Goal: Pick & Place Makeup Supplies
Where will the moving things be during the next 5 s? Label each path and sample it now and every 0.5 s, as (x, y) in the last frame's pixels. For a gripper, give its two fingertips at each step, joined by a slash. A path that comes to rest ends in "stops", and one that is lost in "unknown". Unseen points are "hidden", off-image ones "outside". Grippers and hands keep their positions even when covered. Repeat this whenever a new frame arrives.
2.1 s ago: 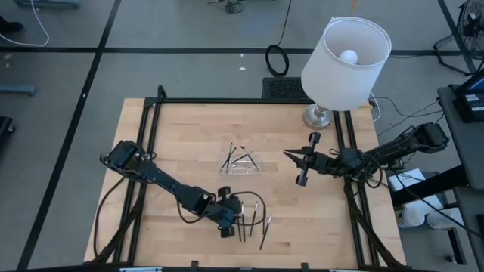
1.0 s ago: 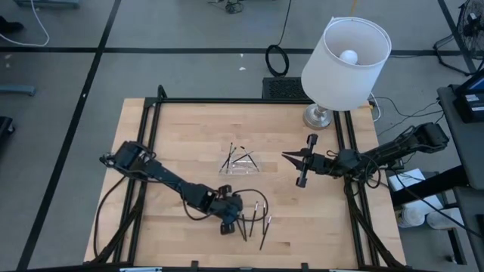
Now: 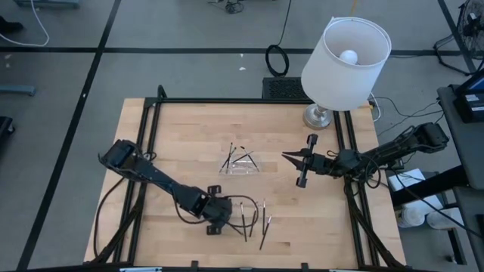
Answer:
black makeup brush: (229, 224) (225, 229) (225, 228) (226, 229) (226, 229) (228, 229) (230, 230) (229, 217) (230, 198) (228, 191) (229, 182)
robot's left gripper: (221, 208)/(221, 215) (211, 207)/(211, 214) (208, 216)/(207, 223) (211, 216)/(209, 222) (213, 215)/(212, 222) (210, 220)/(210, 221) (214, 222)/(214, 222) (214, 212)/(214, 212) (211, 182)/(211, 182) (218, 149)/(218, 149) (222, 134)/(222, 134)

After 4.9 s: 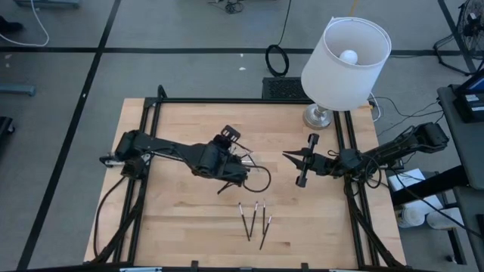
black makeup brush: (229, 182) (228, 181) hidden hidden hidden (237, 164) stops
robot's left gripper: (222, 135)/(222, 135) (222, 132)/(222, 132) (226, 139)/(226, 139) (229, 149)/(229, 149) (230, 154)/(229, 154) (231, 149)/(226, 151) (205, 148)/(205, 153) (199, 165)/(199, 170) (200, 166)/(200, 171) (197, 162)/(198, 166) (196, 159)/(197, 164)
robot's right gripper: (283, 152)/(284, 151) (283, 153)/(283, 151) (282, 153)/(283, 152) (283, 153)/(283, 152) (283, 153)/(283, 152) (283, 153)/(283, 152) (283, 153)/(283, 152) (283, 153)/(283, 152) (283, 153)/(283, 151) (283, 152)/(283, 151) (276, 168)/(276, 167)

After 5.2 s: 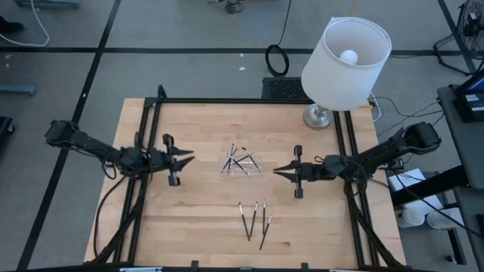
robot's left gripper: (194, 152)/(195, 157) (197, 148)/(198, 153) (197, 147)/(198, 152) stops
robot's right gripper: (273, 171)/(273, 170) (270, 180)/(270, 179) (264, 194)/(263, 193) (264, 207)/(264, 206) (275, 208)/(275, 207) (277, 213)/(275, 209) (272, 222)/(267, 216) (273, 219)/(269, 213) (277, 215)/(275, 212) (276, 214)/(276, 214) (278, 215)/(278, 215)

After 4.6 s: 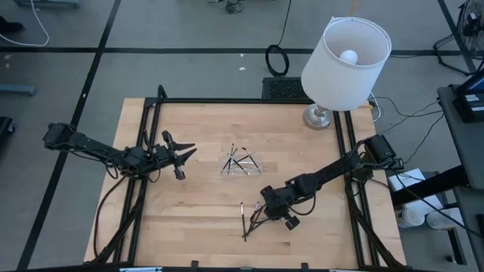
black makeup brush: (257, 227) (275, 234) (284, 236) (293, 238) (300, 241) (293, 232) (276, 212) (273, 206) (272, 209) (267, 213) (264, 214)
robot's right gripper: (277, 214)/(277, 214) (277, 214)/(277, 214) (279, 213)/(279, 213) (301, 220)/(299, 213) (309, 232)/(306, 225) (307, 245)/(303, 239) (295, 232)/(293, 225) (280, 201)/(277, 194) (278, 210)/(275, 203) (281, 208)/(278, 201) (287, 206)/(285, 200)

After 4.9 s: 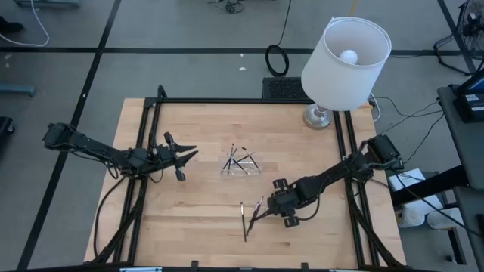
black makeup brush: (264, 215) (264, 214) (264, 213) (265, 212) (269, 208) (265, 197) (260, 181) (257, 167) (254, 157) stops
robot's right gripper: (287, 206)/(285, 200) (288, 208)/(287, 204) (287, 208)/(287, 208) (280, 206)/(280, 205) (277, 205)/(277, 205) (265, 197)/(265, 196) (254, 178)/(254, 178) (259, 154)/(259, 154) (248, 155)/(248, 155) stops

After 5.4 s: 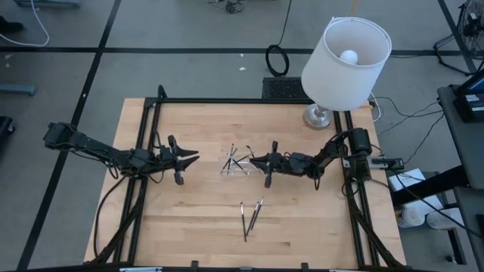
robot's right gripper: (249, 161)/(249, 160) (249, 161)/(249, 159) (255, 181)/(254, 175) (267, 194)/(266, 187) (266, 187)/(265, 181) (266, 188)/(265, 182) (265, 189)/(264, 183) (267, 189)/(266, 183) (267, 192)/(265, 186) (262, 196)/(260, 191) (266, 199)/(264, 194)

